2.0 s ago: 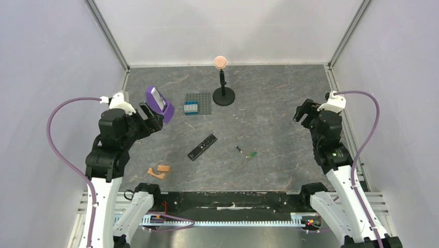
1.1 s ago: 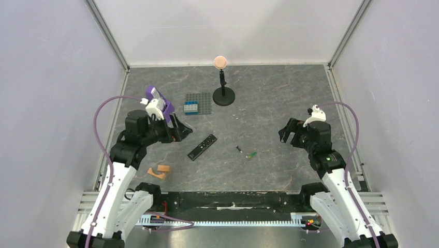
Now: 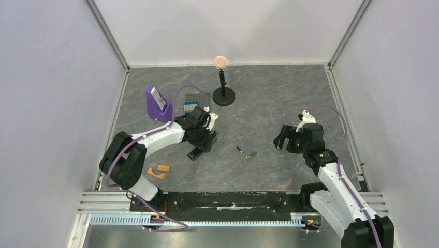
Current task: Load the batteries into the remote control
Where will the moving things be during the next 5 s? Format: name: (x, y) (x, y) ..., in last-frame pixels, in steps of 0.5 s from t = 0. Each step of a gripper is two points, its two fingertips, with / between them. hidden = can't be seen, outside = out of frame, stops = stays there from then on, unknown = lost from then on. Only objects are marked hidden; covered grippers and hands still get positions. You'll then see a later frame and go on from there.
black remote control: (202, 147) (203, 147) (206, 141) (209, 139) (213, 137) stops
robot's left gripper: (197, 142)/(209, 150) (203, 144)/(207, 147) (206, 138)/(211, 140) (213, 127)/(218, 125) (214, 129)/(218, 126) (212, 132)/(217, 129) (207, 129)/(217, 123) (207, 131)/(215, 127) (212, 130)/(214, 129) (210, 131)/(212, 130) (214, 122)/(215, 122)
robot's right gripper: (274, 141)/(291, 143) (274, 141)/(290, 143) (263, 141)/(278, 141) (221, 154)/(233, 148) (212, 148)/(221, 145) (216, 143)/(216, 143) (217, 143)/(218, 142) (222, 142)/(223, 141) (220, 142)/(222, 141) (213, 149)/(230, 136) (216, 151)/(232, 147)

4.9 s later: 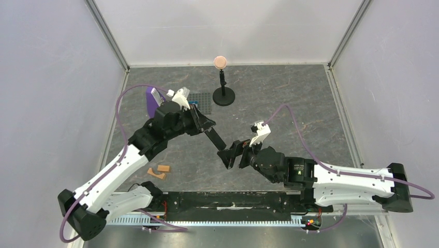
black remote control: (213, 136) (218, 140) (215, 145) (216, 144) (217, 146) (217, 146) (217, 145) (215, 147) (212, 147) (204, 145) (208, 153)
black battery cover: (220, 144) (226, 148) (224, 151) (225, 150) (226, 152) (227, 152) (227, 151) (224, 153) (224, 154) (228, 145) (249, 135)
robot's left gripper: (213, 123)/(215, 123) (218, 126)/(219, 125) (212, 130)/(212, 129) (211, 129)/(212, 128) (213, 133)/(213, 132) (216, 135)/(216, 134) (214, 134)/(215, 133) (212, 137)/(213, 136) (208, 136)/(209, 135) (202, 136)/(204, 135) (211, 143)/(212, 143)
robot's right gripper: (219, 151)/(236, 145) (218, 144)/(228, 146) (226, 137)/(230, 140) (215, 146)/(218, 149) (219, 150)/(219, 152) (224, 153)/(224, 154) (226, 150)/(228, 154) (228, 153)/(230, 155) (229, 153)/(230, 155) (233, 145)/(234, 146) (252, 133)/(253, 134)

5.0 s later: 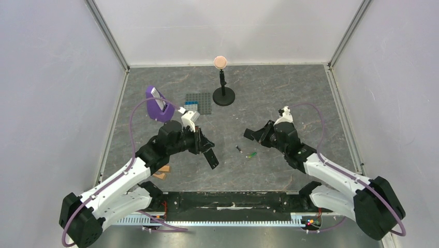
black remote control: (209, 153) (210, 154) (206, 153) (202, 153) (199, 149) (198, 144) (198, 143) (198, 144) (198, 144) (205, 145) (218, 138)
black battery cover: (250, 134) (257, 145) stops
green battery: (252, 155) (252, 155) (252, 155) (252, 155) (252, 155) (252, 155) (252, 155) (252, 156) (250, 154) (237, 145) (225, 142)
robot's left gripper: (212, 143)/(213, 144) (215, 144)/(216, 145) (211, 141)/(212, 142) (206, 142)/(208, 143) (203, 139)/(204, 140) (199, 134)/(201, 134) (199, 132)/(201, 132) (199, 133)/(201, 133) (199, 134)/(201, 134) (206, 135)/(207, 136) (218, 124)/(219, 124)
robot's right gripper: (253, 134)/(255, 134) (260, 143)/(270, 145) (251, 141)/(262, 139) (252, 154)/(260, 146) (248, 148)/(257, 147) (252, 147)/(259, 151) (252, 151)/(257, 155) (253, 152)/(257, 155) (252, 151)/(252, 151) (237, 136)/(238, 136) (220, 135)/(220, 135)

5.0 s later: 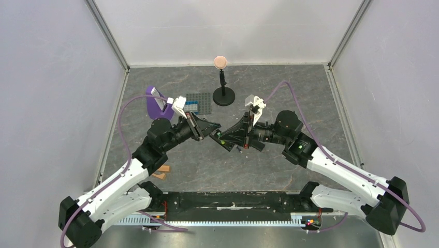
robot's right gripper: (220, 135)/(220, 135) (224, 136)/(224, 135) (226, 137)/(226, 137) (227, 139)/(227, 138) (228, 140)/(228, 140) (228, 141)/(228, 140) (228, 140)/(228, 140) (228, 141)/(228, 140) (227, 141)/(228, 140) (227, 143)/(229, 138) (227, 141)/(234, 130)

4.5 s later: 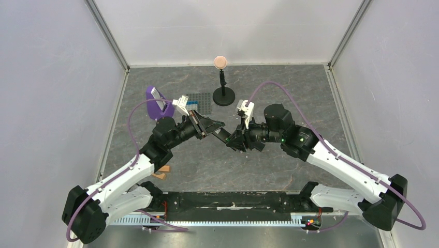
robot's right gripper: (227, 143)/(229, 138) (226, 141)/(235, 129) (230, 138)/(242, 136) (228, 131)/(235, 135) (226, 132)/(231, 137) (225, 135)/(229, 138) (227, 136)/(230, 139) (228, 136)/(230, 138) (227, 139)/(229, 141) stops

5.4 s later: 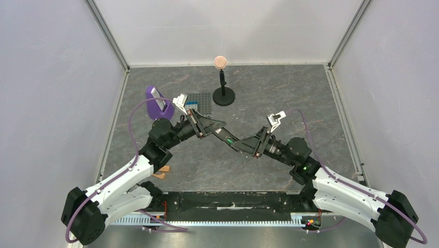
black remote control: (226, 137) (226, 137) (225, 138) (225, 138) (224, 138) (224, 139) (222, 147) (230, 159) (232, 165) (232, 164) (230, 160)
green battery: (232, 143) (232, 143) (231, 143) (231, 143) (230, 143) (230, 144) (232, 151) (238, 160) (240, 164) (239, 163) (236, 158)
robot's left gripper: (225, 122)/(225, 122) (225, 123)/(225, 122) (224, 123)/(225, 123) (224, 124)/(224, 124) (224, 123)/(224, 123) (221, 125)/(225, 123) (199, 121)/(211, 126) (220, 142)/(223, 153) (225, 162)/(227, 171) (229, 171)/(229, 173) (229, 168)/(229, 169)
robot's right gripper: (232, 143)/(233, 144) (233, 143)/(233, 144) (232, 143)/(233, 144) (232, 143)/(234, 143) (227, 142)/(227, 142) (226, 142)/(226, 142) (231, 151)/(231, 150) (238, 161)/(239, 160) (241, 165)/(241, 164) (238, 166)/(239, 164) (236, 157)/(243, 141)

